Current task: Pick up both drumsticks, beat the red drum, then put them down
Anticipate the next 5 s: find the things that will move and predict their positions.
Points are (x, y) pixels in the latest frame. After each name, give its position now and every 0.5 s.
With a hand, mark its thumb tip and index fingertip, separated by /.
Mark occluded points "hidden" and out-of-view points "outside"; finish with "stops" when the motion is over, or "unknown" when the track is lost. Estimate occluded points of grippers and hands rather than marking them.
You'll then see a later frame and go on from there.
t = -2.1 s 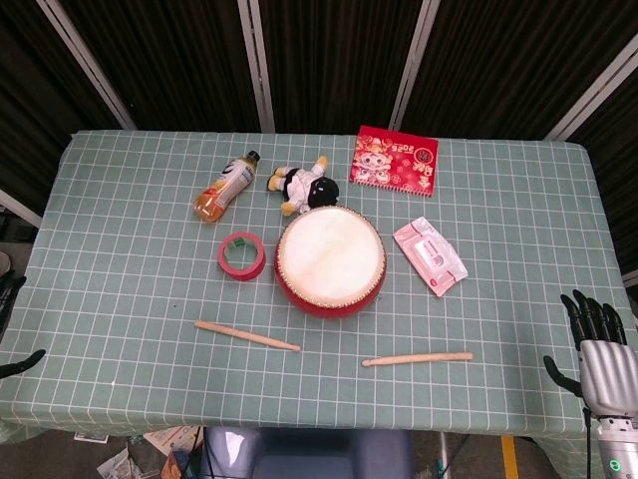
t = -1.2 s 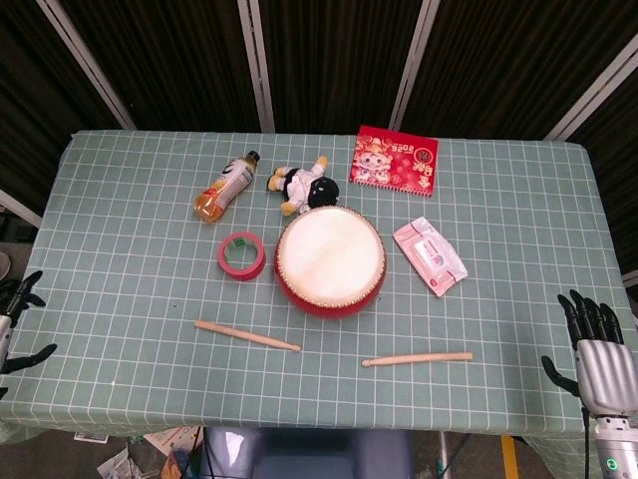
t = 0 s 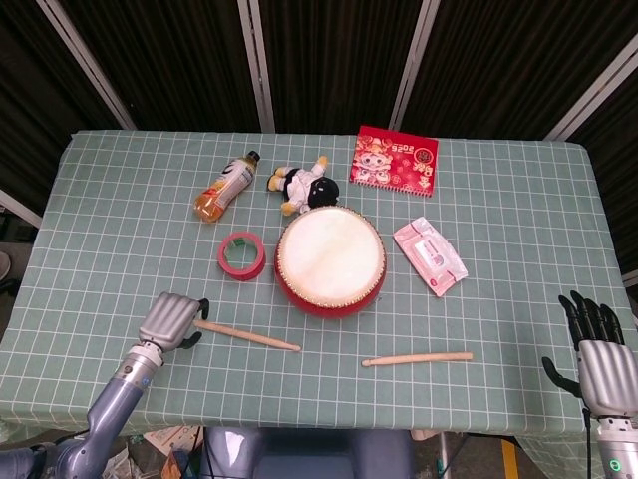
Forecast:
wooden drumstick: (247, 335) (247, 335) (244, 335) (226, 320) (182, 306) (157, 302) (153, 301) (157, 302) (158, 302) (155, 301) (161, 292)
wooden drumstick: (418, 358) (418, 358) (418, 358) (418, 358) (418, 358) (418, 358) (418, 358) (418, 358) (419, 358) (416, 356) (444, 335)
left robot hand: (200, 334)/(204, 317) (212, 336)/(216, 321) (211, 335)/(214, 325) (192, 325)/(191, 314) (146, 315)/(142, 304) (121, 314)/(116, 303) (119, 314)/(113, 303) (121, 315)/(116, 304) (122, 315)/(117, 304) (121, 314)/(115, 303) (126, 304)/(120, 293)
right robot hand: (544, 358)/(560, 296) (543, 358)/(559, 296) (543, 359)/(559, 296) (539, 358)/(555, 296) (508, 368)/(510, 334) (455, 378)/(453, 357) (444, 369)/(442, 351) (444, 367)/(442, 350) (446, 363)/(447, 351) (445, 364)/(445, 352) (470, 351)/(475, 339)

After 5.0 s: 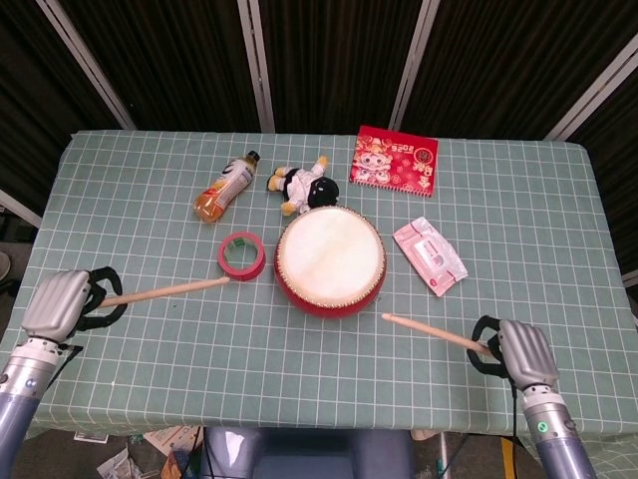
wooden drumstick: (161, 292) (203, 247) (266, 210) (262, 235) (229, 234) (190, 211) (138, 233) (132, 228) (137, 233) (171, 232) (235, 224)
wooden drumstick: (444, 335) (454, 318) (459, 317) (462, 316) (460, 312) (454, 298) (436, 261) (424, 243) (426, 260) (446, 258) (461, 274)
left robot hand: (126, 304)/(120, 293) (167, 256)/(162, 244) (227, 217)/(224, 205) (223, 241)/(224, 229) (191, 242)/(190, 231) (154, 226)/(148, 213) (108, 251)/(100, 240) (103, 247)/(95, 236) (109, 250)/(101, 239) (139, 247)/(132, 235) (200, 232)/(195, 221)
right robot hand: (470, 351)/(475, 339) (477, 337)/(482, 326) (481, 336)/(487, 324) (484, 336)/(490, 325) (483, 331)/(489, 320) (478, 315)/(484, 304) (467, 278)/(473, 266) (454, 258)/(458, 246) (451, 268)/(453, 256) (478, 273)/(481, 261) (489, 294)/(496, 283)

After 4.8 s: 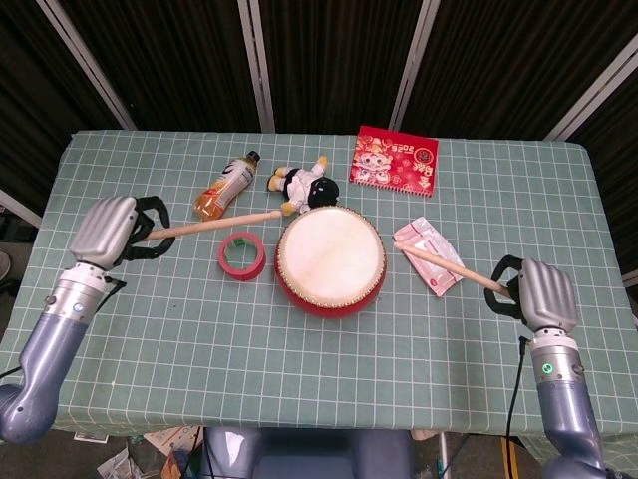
wooden drumstick: (208, 226) (274, 221) (260, 240) (218, 227) (168, 227) (149, 236) (148, 237) (153, 245) (166, 276) (191, 304) (216, 309)
wooden drumstick: (459, 270) (466, 280) (471, 280) (465, 281) (440, 275) (411, 268) (408, 271) (426, 268) (453, 302) (461, 349) (464, 356)
left robot hand: (173, 237)/(167, 226) (239, 225)/(236, 214) (222, 239)/(225, 228) (181, 234)/(180, 222) (136, 241)/(129, 229) (119, 250)/(111, 239) (118, 252)/(110, 240) (122, 260)/(114, 248) (134, 288)/(128, 277) (157, 314)/(155, 302) (182, 323)/(185, 307)
right robot hand: (486, 290)/(493, 279) (493, 300)/(500, 289) (498, 299)/(505, 289) (493, 300)/(500, 289) (471, 293)/(476, 281) (443, 284)/(447, 272) (443, 280)/(445, 268) (459, 281)/(462, 268) (485, 317)/(490, 306) (494, 361)/(496, 349) (495, 367)/(497, 355)

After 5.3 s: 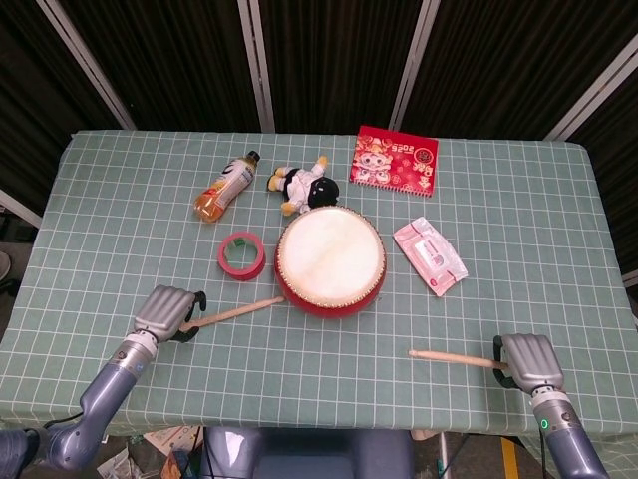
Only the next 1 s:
left robot hand: (196, 328)/(203, 309) (175, 338)/(188, 285) (129, 330)/(132, 259)
right robot hand: (496, 371)/(497, 359) (500, 366)/(492, 343) (507, 356)/(501, 302)

